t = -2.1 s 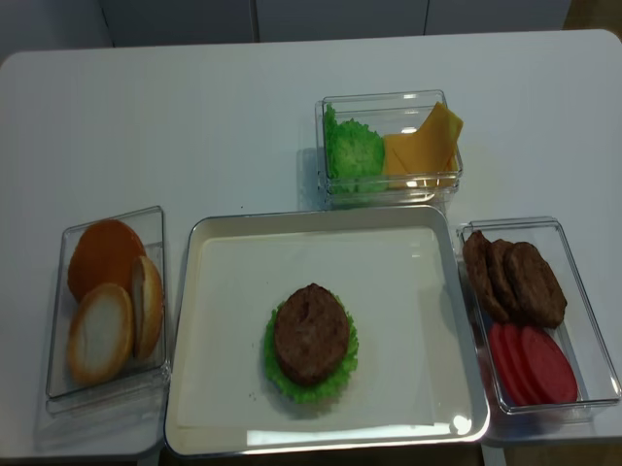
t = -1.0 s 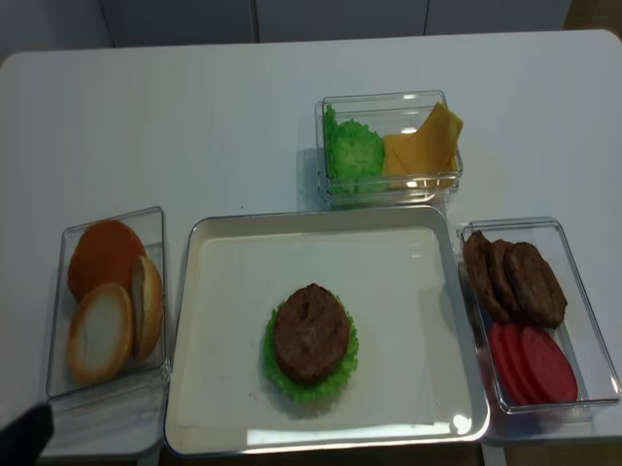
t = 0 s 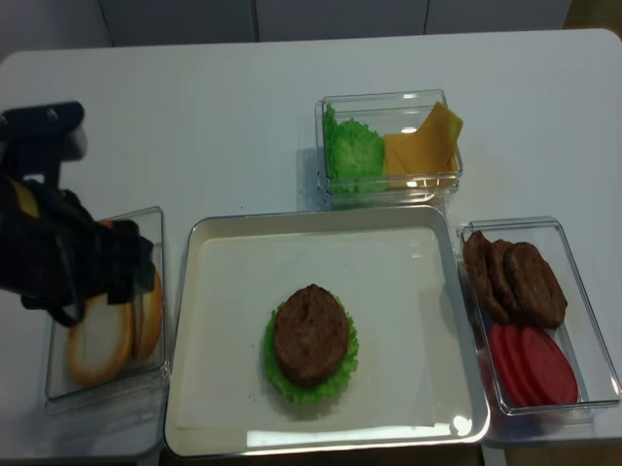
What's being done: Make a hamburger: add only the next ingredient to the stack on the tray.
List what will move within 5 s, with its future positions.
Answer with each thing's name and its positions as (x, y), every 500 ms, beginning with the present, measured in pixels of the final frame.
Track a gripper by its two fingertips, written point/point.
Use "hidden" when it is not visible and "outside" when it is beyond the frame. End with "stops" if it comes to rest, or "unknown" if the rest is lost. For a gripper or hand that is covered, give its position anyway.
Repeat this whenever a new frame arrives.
sesame top bun: (146, 308) (146, 308) (146, 308) (146, 308) (145, 308) (144, 309) (140, 310) (138, 309) (134, 297) (135, 273) (155, 256)
black robot gripper: (152, 258)/(128, 272) (159, 266)/(127, 277) (165, 274)/(126, 283) (171, 280)/(124, 288) (169, 284)/(124, 290) (168, 287)/(124, 293) (162, 290)/(122, 295) (156, 289)/(122, 293) (151, 276)/(118, 280) (154, 251)/(119, 258) (175, 236)/(139, 250)

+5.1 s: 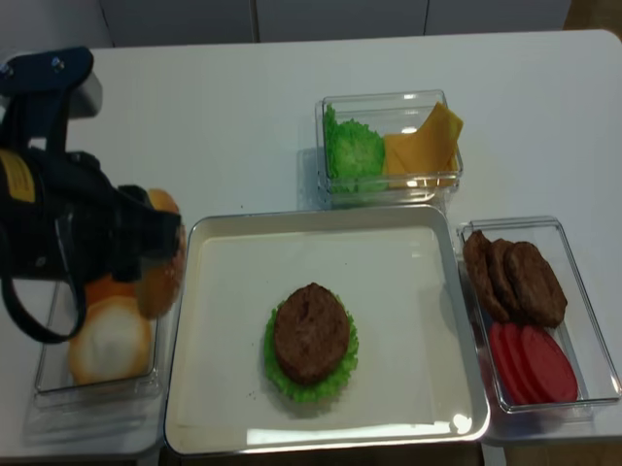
sesame top bun: (158, 253) (190, 267) (222, 281) (253, 270) (293, 259) (292, 287) (304, 308) (311, 314) (310, 320) (309, 326) (308, 331)
black robot gripper: (179, 234)/(142, 249) (204, 250)/(168, 262) (230, 266)/(195, 276) (255, 250)/(221, 265) (289, 233)/(259, 253) (287, 260)/(261, 285) (296, 280)/(272, 308) (304, 284)/(279, 315) (306, 286)/(278, 323) (307, 288)/(278, 331) (308, 291)/(277, 338)

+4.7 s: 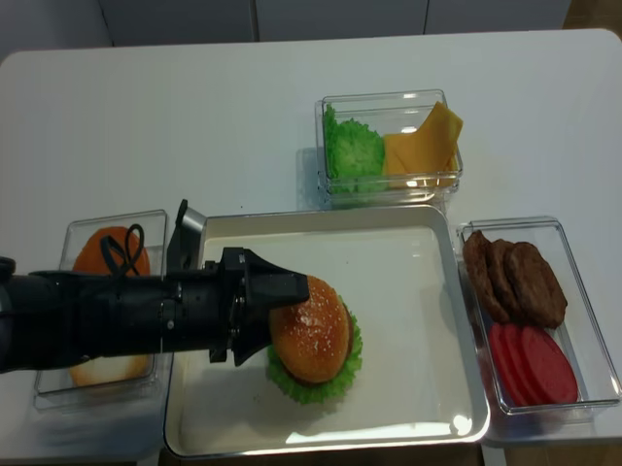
sesame top bun: (309, 329) (307, 332) (306, 335) (304, 335) (301, 335) (290, 335) (280, 327) stops
brown meat patty: (315, 335) (315, 335) (315, 335) (314, 335) (311, 334) (302, 332) (292, 327) (290, 326) stops
green lettuce leaf: (314, 349) (314, 349) (314, 349) (314, 348) (311, 347) (302, 346) (292, 340) (289, 338) stops
white paper liner: (310, 329) (310, 329) (310, 329) (310, 329) (307, 329) (298, 328) (288, 324) (285, 323) stops
black robot gripper: (308, 288)/(278, 335) (309, 293)/(276, 340) (309, 296)/(275, 344) (306, 297)/(273, 343) (303, 299)/(269, 342) (297, 301)/(260, 338) (291, 295)/(252, 325) (290, 294)/(250, 324) stops

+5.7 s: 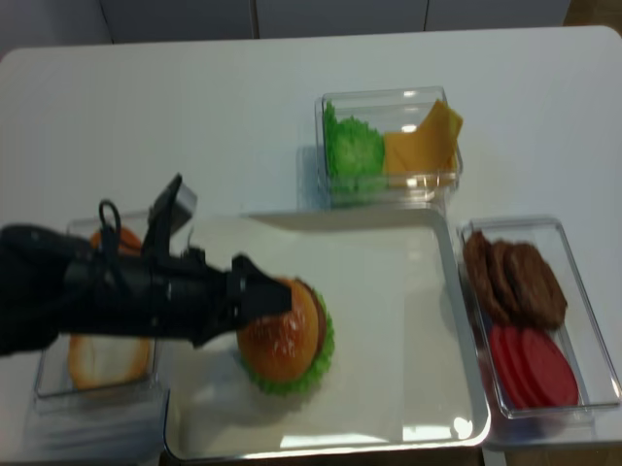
sesame top bun: (278, 329) (276, 333) (287, 337) stops
black robot gripper: (291, 297)/(246, 320) (280, 304)/(243, 321) (294, 303)/(254, 322) (298, 285)/(258, 308) (291, 262)/(251, 282) (231, 247)/(192, 261) (123, 243)/(86, 254) (33, 351)/(14, 369) outside outside outside

